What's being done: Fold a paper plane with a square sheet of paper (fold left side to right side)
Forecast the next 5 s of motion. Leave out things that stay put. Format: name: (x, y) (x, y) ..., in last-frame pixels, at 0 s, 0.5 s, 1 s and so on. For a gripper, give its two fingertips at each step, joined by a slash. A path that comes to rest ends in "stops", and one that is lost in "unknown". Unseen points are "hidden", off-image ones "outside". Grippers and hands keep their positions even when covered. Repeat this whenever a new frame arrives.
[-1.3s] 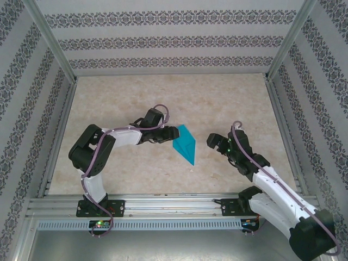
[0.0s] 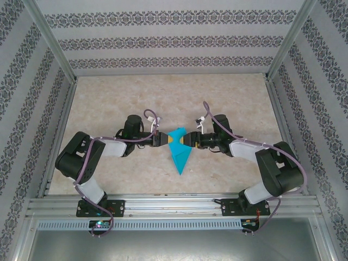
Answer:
robot's left gripper: (172, 140)/(172, 140) (172, 141)/(172, 141) (167, 143)/(170, 143) (171, 146)/(178, 151) (183, 158)/(189, 167) (178, 156)/(184, 164) (179, 159)/(182, 162) (179, 162)/(181, 164) (180, 163)/(181, 164) (179, 158)/(179, 158) (176, 154)/(176, 154)
robot's right gripper: (181, 141)/(186, 142) (182, 136)/(184, 137) (184, 138)/(184, 138) (190, 141)/(190, 141) (192, 140)/(192, 140) (192, 140)/(192, 140) (192, 140)/(192, 140) (197, 139)/(200, 142) (212, 136)/(215, 139) (212, 136)/(217, 139) (201, 137)/(206, 141)

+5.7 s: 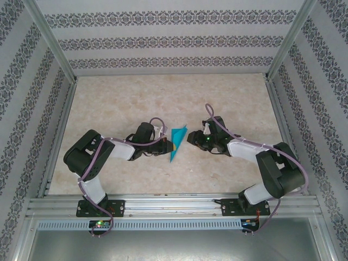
robot's right gripper: (188, 140)/(193, 143) (182, 138)/(187, 141) (181, 136)/(186, 139) (178, 135)/(183, 137) (177, 135)/(182, 138) (177, 135)/(181, 138) (177, 133)/(182, 136) (178, 135)/(182, 137) stops

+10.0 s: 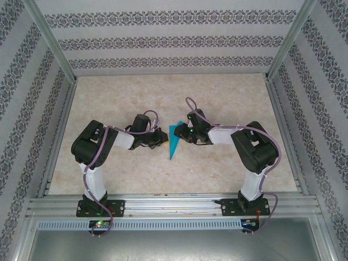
robot's left gripper: (170, 140)/(170, 140) (170, 140)/(170, 140) (170, 140)/(170, 140) (170, 140)/(170, 140) (170, 140)/(170, 140) (169, 140)/(170, 139) (167, 132)/(168, 132) (176, 143)/(176, 143) (174, 147)/(174, 147) stops
robot's right gripper: (175, 134)/(180, 136) (178, 132)/(182, 135) (175, 128)/(177, 129) (177, 132)/(179, 133) (178, 134)/(180, 135) stops

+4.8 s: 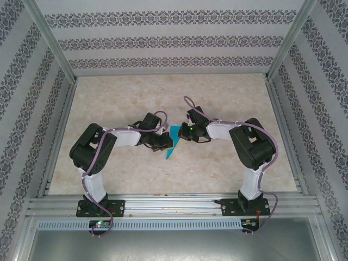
robot's right gripper: (180, 136)/(180, 136) (180, 136)/(180, 136) (178, 135)/(178, 135) (176, 136)/(176, 136) (175, 140)/(175, 140) (177, 140)/(177, 140) (185, 133)/(185, 133) (189, 129)/(189, 129) (194, 121)/(194, 121) (176, 136)/(176, 136) (176, 139)/(176, 139)

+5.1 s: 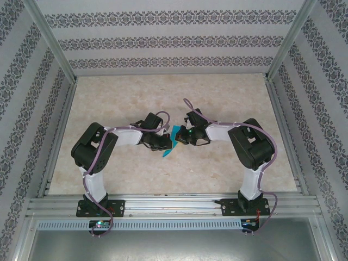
robot's left gripper: (171, 148)/(171, 148) (171, 146)/(171, 146) (171, 150)/(172, 150) (171, 154)/(171, 154) (171, 155)/(171, 155) (165, 150)/(168, 149) (165, 152)/(167, 151) (164, 152)/(166, 151) (165, 153)/(166, 152) (167, 153)/(167, 153) (168, 155)/(168, 155)

